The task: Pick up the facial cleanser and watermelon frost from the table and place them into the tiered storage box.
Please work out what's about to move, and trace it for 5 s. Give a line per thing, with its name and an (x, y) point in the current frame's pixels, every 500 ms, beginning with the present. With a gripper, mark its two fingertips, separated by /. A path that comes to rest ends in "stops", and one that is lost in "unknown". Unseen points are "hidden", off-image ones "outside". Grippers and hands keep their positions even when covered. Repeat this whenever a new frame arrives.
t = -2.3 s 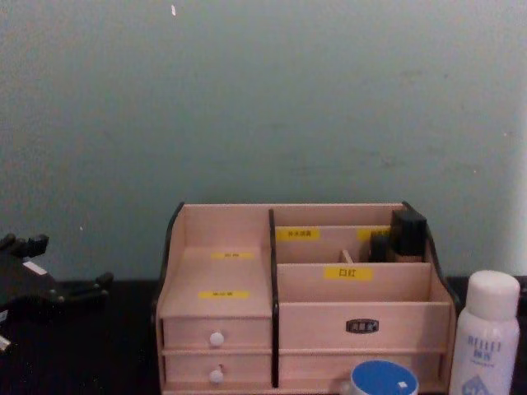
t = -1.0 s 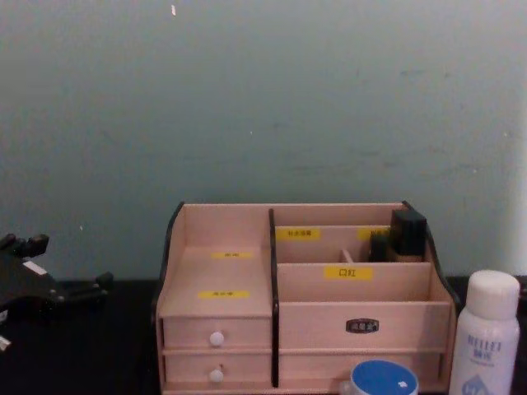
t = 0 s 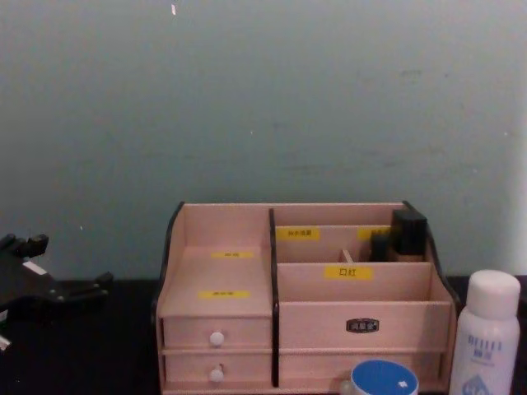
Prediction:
white spray bottle: (482, 359) (482, 359) (482, 359) (482, 359) (481, 359) (479, 360) (477, 360) (475, 361) (476, 341) (476, 256) (434, 198)
robot's right gripper: outside outside outside (482, 371)/outside (456, 363)/(502, 329) (445, 365)/(491, 330) (449, 360)/(488, 332) (454, 355)/(482, 335) (457, 336)/(485, 316) (460, 237)/(488, 222) (412, 185)/(440, 173)

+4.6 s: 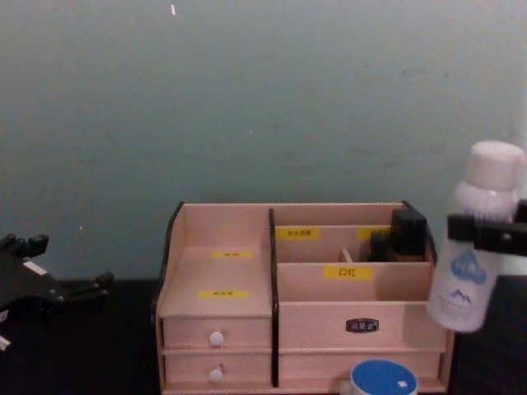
white spray bottle: (476, 237) (423, 188) (390, 186) (357, 183) (336, 188) (331, 207) (326, 225) (324, 238) stops
robot's right gripper: (453, 222)/(481, 207) (401, 176)/(429, 166) (350, 159)/(377, 151) (328, 167)/(354, 160) (316, 173)/(342, 165) (309, 193)/(335, 185) (307, 217)/(333, 209) (306, 231)/(331, 222) (306, 233)/(332, 223) (299, 237)/(341, 221) (300, 223)/(343, 208)

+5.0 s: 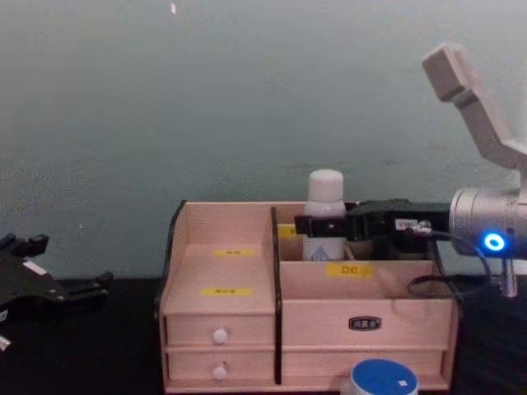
robot's right gripper: (300, 223)/(343, 208) (311, 190)/(355, 174) (354, 242)/(396, 215) (380, 359)/(419, 316) outside/(418, 351) outside/(413, 358) outside/(402, 361) outside/(399, 363) outside/(400, 362) outside/(394, 368) outside/(394, 368)

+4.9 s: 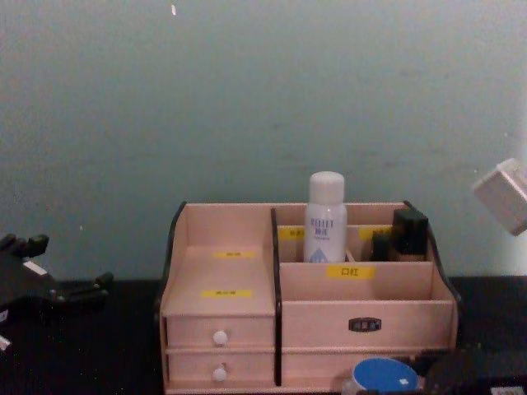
clear jar with blue lid: (383, 393) (382, 383) (362, 312) (314, 255) (273, 217) (248, 215) (236, 231) (234, 243) (236, 251) stops
robot's right gripper: outside/(394, 368) (366, 381)/(393, 348) (344, 306)/(372, 275) (299, 236)/(328, 213) (252, 206)/(282, 188) (229, 199)/(259, 185) (218, 218)/(249, 204) (215, 230)/(246, 217) (218, 239)/(249, 227) (218, 241)/(249, 228) (213, 243)/(254, 226)

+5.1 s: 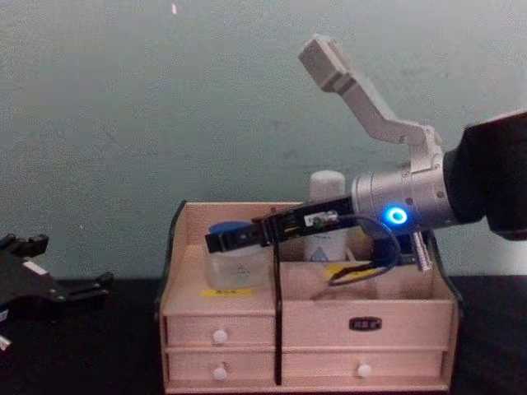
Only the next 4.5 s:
robot's right gripper: (212, 244)/(255, 226) (212, 244)/(255, 225) (216, 192)/(262, 178) (278, 133)/(326, 123) (383, 138)/(434, 131) (443, 169)/(501, 163) (467, 210)/outside (466, 244)/outside stops

